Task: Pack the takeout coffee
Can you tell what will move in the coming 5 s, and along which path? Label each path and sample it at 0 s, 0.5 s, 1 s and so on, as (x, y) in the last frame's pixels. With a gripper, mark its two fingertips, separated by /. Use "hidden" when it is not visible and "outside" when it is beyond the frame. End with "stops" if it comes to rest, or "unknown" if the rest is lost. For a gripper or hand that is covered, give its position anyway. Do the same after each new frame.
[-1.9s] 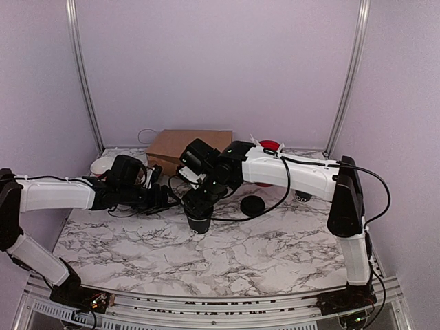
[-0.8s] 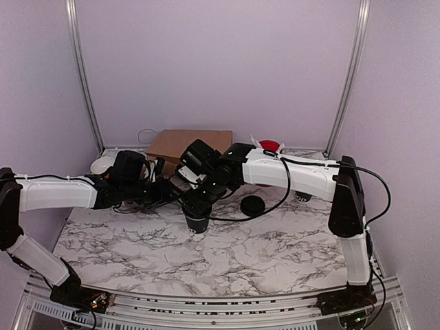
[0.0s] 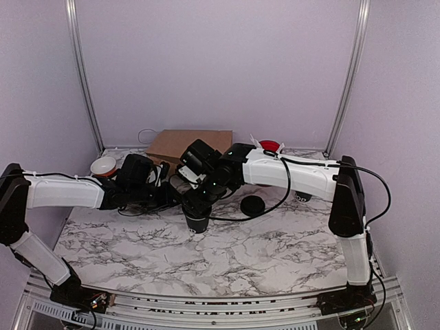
black lidded coffee cup: (197, 213) (197, 213) (197, 213) (197, 213) (198, 213) (200, 213) (201, 213) (201, 213) (203, 215) (204, 215) (206, 214)
robot's left gripper: (181, 202)/(184, 200) (181, 202)/(185, 201) (182, 202)/(185, 201) (183, 203)/(186, 202) (183, 202)/(186, 201) (187, 203)/(190, 202) stops
robot's right gripper: (188, 212)/(204, 200) (188, 212)/(205, 200) (188, 214)/(206, 202) (188, 214)/(206, 202) (186, 212)/(206, 201) (188, 213)/(210, 202) (189, 214)/(211, 204) (189, 214)/(211, 204) (189, 212)/(213, 203) (190, 210)/(215, 201) (190, 209)/(216, 201)

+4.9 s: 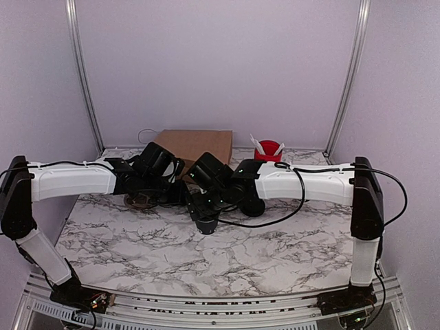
robot's right gripper: (191, 209)/(216, 201) (195, 200)/(221, 195) (216, 191)/(235, 192) (224, 201)/(235, 204) (221, 202)/(230, 205) (221, 205)/(229, 207) (221, 206)/(226, 208) (219, 208)/(221, 208) (218, 209)/(219, 209) (218, 206)/(221, 206) (218, 206)/(222, 206)

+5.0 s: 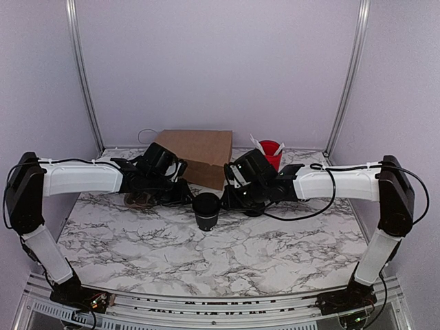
robot's left gripper: (191, 202)/(195, 202) (190, 202)/(196, 202) (189, 201)/(195, 201) (192, 198)/(199, 198) (191, 190)/(198, 190) (189, 207)/(197, 207) (192, 211)/(200, 212) (193, 213)/(199, 213) (195, 206)/(202, 207) (197, 202)/(204, 202) (187, 197)/(193, 197)
robot's right gripper: (218, 206)/(222, 206) (220, 205)/(224, 205) (220, 203)/(225, 203) (223, 203)/(228, 203) (222, 201)/(233, 200) (214, 191)/(224, 188) (213, 196)/(222, 193) (214, 197)/(221, 194) (213, 199)/(219, 197) (215, 206)/(221, 205) (219, 197)/(227, 197)

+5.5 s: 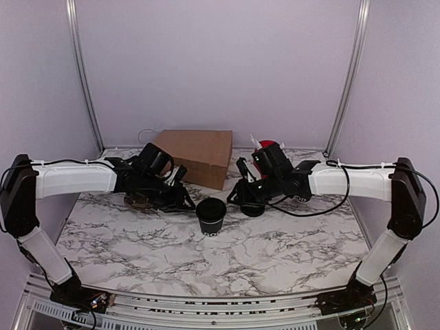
robot's left gripper: (188, 209)/(194, 208) (190, 209)/(196, 208) (191, 210)/(197, 209) (192, 212)/(197, 211) (193, 212)/(197, 211) (193, 211)/(196, 210) (193, 210)/(196, 209) (193, 205)/(196, 205) (195, 201)/(199, 201) (196, 199)/(200, 199) (191, 198)/(195, 198)
robot's right gripper: (228, 200)/(234, 201) (225, 202)/(231, 202) (225, 204)/(230, 205) (223, 206)/(229, 207) (222, 207)/(226, 207) (221, 210)/(225, 210) (221, 211)/(225, 212) (220, 208)/(225, 209) (221, 208)/(227, 208) (223, 209)/(229, 209) (224, 204)/(230, 205)

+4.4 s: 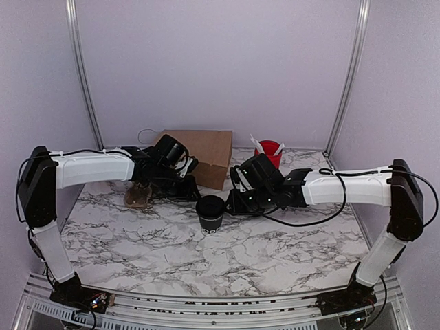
robot's left gripper: (196, 200)/(200, 200) (192, 197)/(197, 197) (187, 205)/(192, 204) (191, 210)/(196, 209) (192, 209)/(196, 209) (193, 209)/(197, 209) (194, 208)/(197, 208) (195, 209)/(198, 209) (196, 203)/(199, 203) stops
robot's right gripper: (223, 209)/(229, 209) (224, 205)/(229, 206) (219, 197)/(226, 197) (214, 201)/(221, 200) (213, 203)/(221, 202) (214, 203)/(221, 202) (215, 203)/(222, 203) (215, 204)/(222, 203) (216, 203)/(223, 203) (213, 197)/(222, 197) (215, 200)/(223, 199)

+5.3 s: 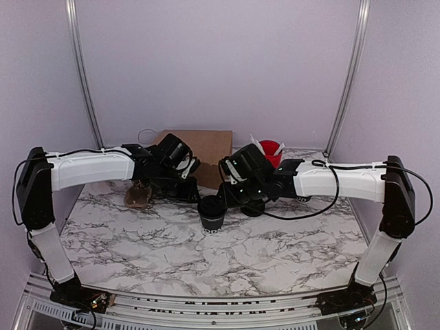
robot's left gripper: (195, 201)/(199, 201) (192, 212)/(196, 212) (193, 210)/(197, 210) (196, 208)/(200, 208) (198, 204)/(202, 203) (199, 206)/(203, 205) (200, 206)/(204, 205) (201, 206)/(204, 206) (200, 206)/(204, 206) (198, 209)/(202, 208) (200, 209)/(203, 209)
robot's right gripper: (216, 200)/(225, 199) (217, 201)/(225, 201) (217, 203)/(225, 202) (217, 204)/(226, 204) (221, 200)/(230, 200) (220, 202)/(229, 201) (220, 204)/(228, 203) (220, 207)/(229, 207) (221, 208)/(229, 208) (219, 205)/(227, 204) (218, 205)/(226, 204)

